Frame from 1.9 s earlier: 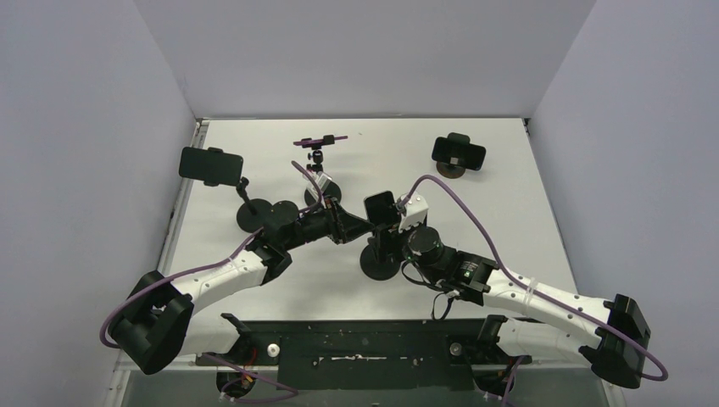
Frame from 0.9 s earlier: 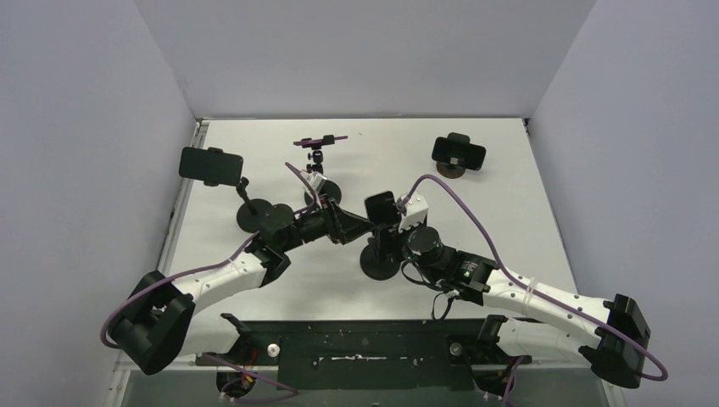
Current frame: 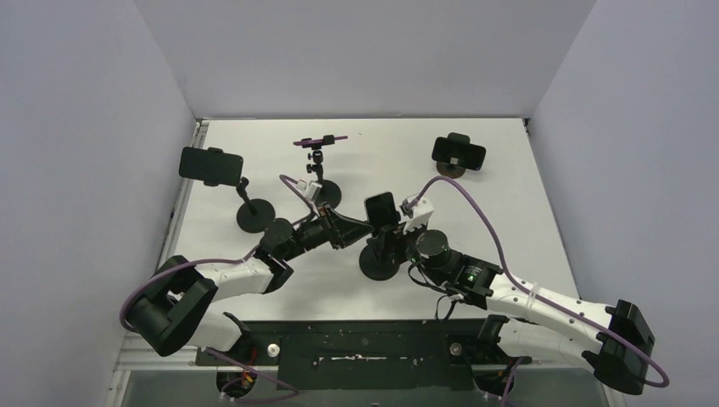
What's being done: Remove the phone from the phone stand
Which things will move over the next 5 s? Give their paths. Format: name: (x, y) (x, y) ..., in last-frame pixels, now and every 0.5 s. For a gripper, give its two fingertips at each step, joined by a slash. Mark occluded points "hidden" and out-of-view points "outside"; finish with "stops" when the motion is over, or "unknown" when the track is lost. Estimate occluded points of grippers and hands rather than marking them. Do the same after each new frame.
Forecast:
black phone: (383, 215) (382, 217) (385, 214) (384, 212) (384, 211) (385, 214) (384, 218) (382, 224) (377, 226) (374, 211) (368, 205)
robot's left gripper: (371, 224)/(373, 226) (370, 225)/(371, 226) (363, 220)/(369, 224) (370, 218)/(378, 222) (374, 220)/(376, 221) (373, 221)/(375, 222) (372, 225)/(373, 225) (367, 221)/(368, 222) (366, 219)/(370, 221) (344, 210)/(355, 214) (333, 193)/(350, 198)
robot's right gripper: (371, 239)/(395, 229) (371, 240)/(393, 231) (372, 236)/(395, 228) (371, 234)/(395, 226) (371, 234)/(395, 226) (371, 236)/(394, 229) (372, 240)/(393, 233) (370, 247)/(389, 238) (368, 251)/(387, 240) (366, 239)/(386, 224) (351, 233)/(372, 219)

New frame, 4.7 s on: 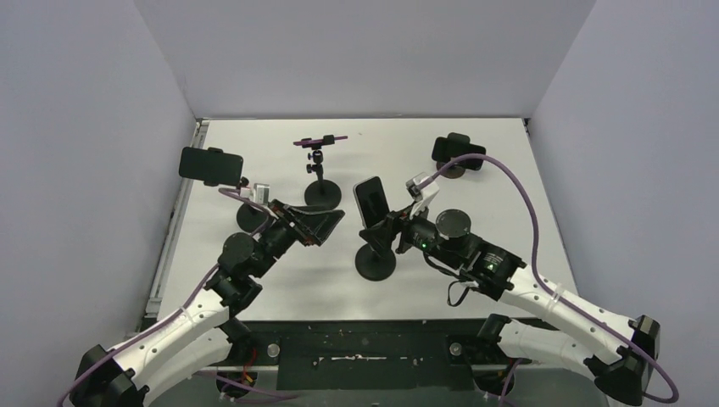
black phone: (373, 203) (363, 206) (353, 208) (343, 210) (330, 244) (333, 259) stops
robot's left gripper: (328, 206)/(343, 210) (343, 194)/(357, 197) (352, 201)/(354, 201) (341, 207)/(343, 208) (328, 233)/(330, 234) (331, 254)/(333, 255) (337, 251)/(338, 251) (335, 253)/(338, 253) (320, 257)/(333, 255) (317, 238)/(337, 239) (311, 226)/(330, 232)
robot's right gripper: (362, 231)/(383, 218) (344, 233)/(366, 217) (342, 228)/(366, 214) (333, 230)/(364, 208) (364, 224)/(398, 201) (369, 228)/(404, 209) (372, 226)/(407, 208) (373, 226)/(409, 209) (376, 225)/(412, 209) (397, 213)/(419, 209) (390, 219)/(405, 215)

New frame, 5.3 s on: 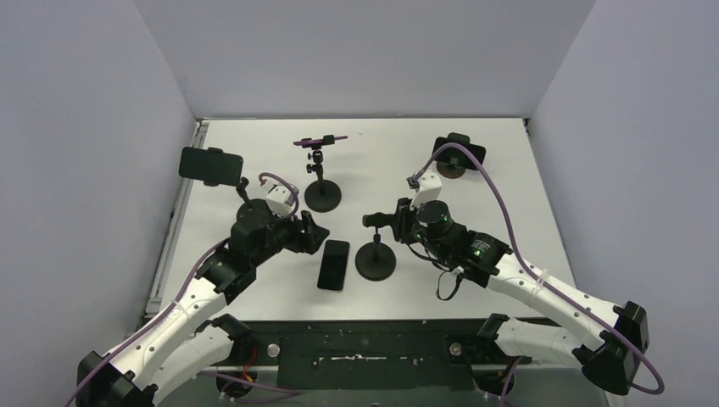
black clamp phone stand: (376, 247) (383, 224) (390, 198) (395, 169) (393, 163) stops
robot's left gripper: (308, 223)/(327, 230) (304, 221)/(324, 228) (300, 218)/(320, 224) (296, 215)/(317, 222) (294, 214)/(315, 220) (293, 213)/(314, 219) (278, 206)/(311, 208) (286, 175)/(315, 165) (294, 165)/(310, 140) (303, 154)/(312, 131) (303, 153)/(309, 138)
robot's right gripper: (391, 219)/(399, 217) (394, 213)/(399, 212) (409, 165)/(414, 165) (411, 132)/(415, 133) (409, 131)/(413, 132) (396, 125)/(423, 131) (388, 130)/(423, 129) (390, 184)/(420, 183) (389, 192)/(416, 189) (392, 194)/(420, 191) (394, 193)/(422, 189)

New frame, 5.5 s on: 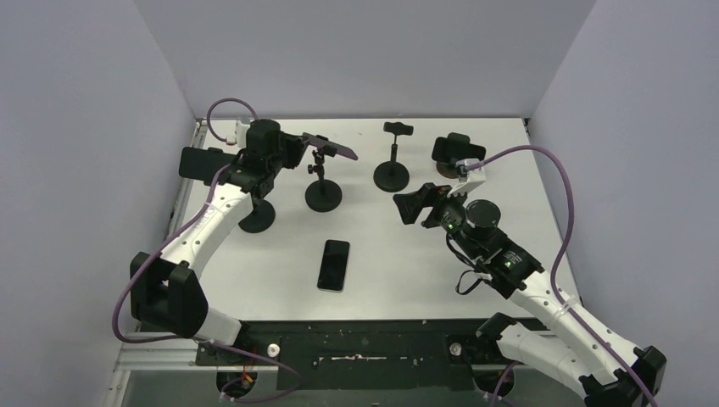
purple phone: (330, 146) (330, 146) (330, 146) (330, 146) (330, 146) (332, 148) (334, 150) (338, 150) (371, 187) (382, 209) (387, 223)
black ball-head phone stand: (324, 178) (324, 178) (324, 178) (324, 178) (324, 178) (324, 178) (325, 177) (328, 176) (367, 210) (381, 228) (387, 238)
robot's left gripper: (307, 141)/(308, 139) (304, 149)/(309, 136) (308, 155)/(323, 134) (307, 146)/(321, 130) (311, 144)/(318, 136) (312, 141)/(315, 138) (312, 140)/(314, 139) (320, 136)/(322, 135) (359, 166)/(361, 166) (380, 187)/(382, 187) (385, 201)/(386, 201)
robot's right gripper: (395, 195)/(423, 192) (395, 196)/(423, 193) (396, 195)/(425, 192) (398, 196)/(426, 194) (398, 197)/(427, 195) (400, 198)/(429, 196) (404, 196)/(434, 194) (416, 191)/(449, 185) (421, 206)/(454, 192) (417, 222)/(448, 210) (413, 227)/(442, 214)

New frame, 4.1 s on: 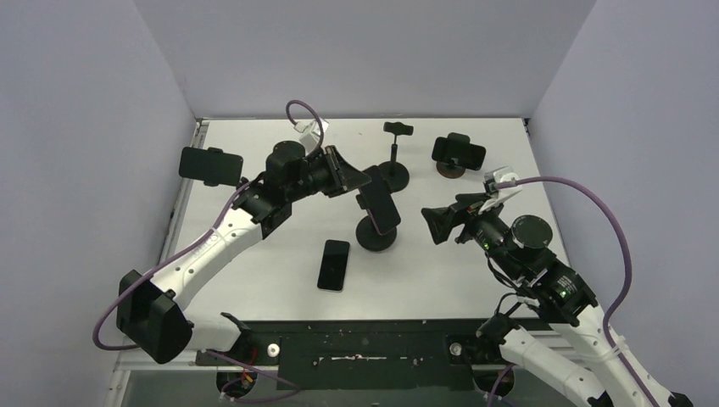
purple phone: (379, 199) (384, 213) (388, 224) stops
black ball-head phone stand: (376, 220) (383, 230) (388, 238) stops
robot's left gripper: (368, 177)/(369, 177) (383, 192)/(384, 192) (385, 202)/(387, 202) (390, 206)/(391, 207) (388, 205)/(390, 207) (378, 194)/(386, 201) (348, 185)/(367, 192) (327, 202)/(349, 206) (318, 200)/(341, 204) stops
robot's right gripper: (422, 208)/(455, 194) (415, 225)/(446, 213) (412, 226)/(441, 213) (408, 229)/(436, 215) (410, 229)/(439, 215) (414, 221)/(446, 209) (423, 219)/(460, 213) (416, 232)/(454, 223) (377, 225)/(419, 216) (378, 212)/(419, 207) (369, 208)/(411, 204)

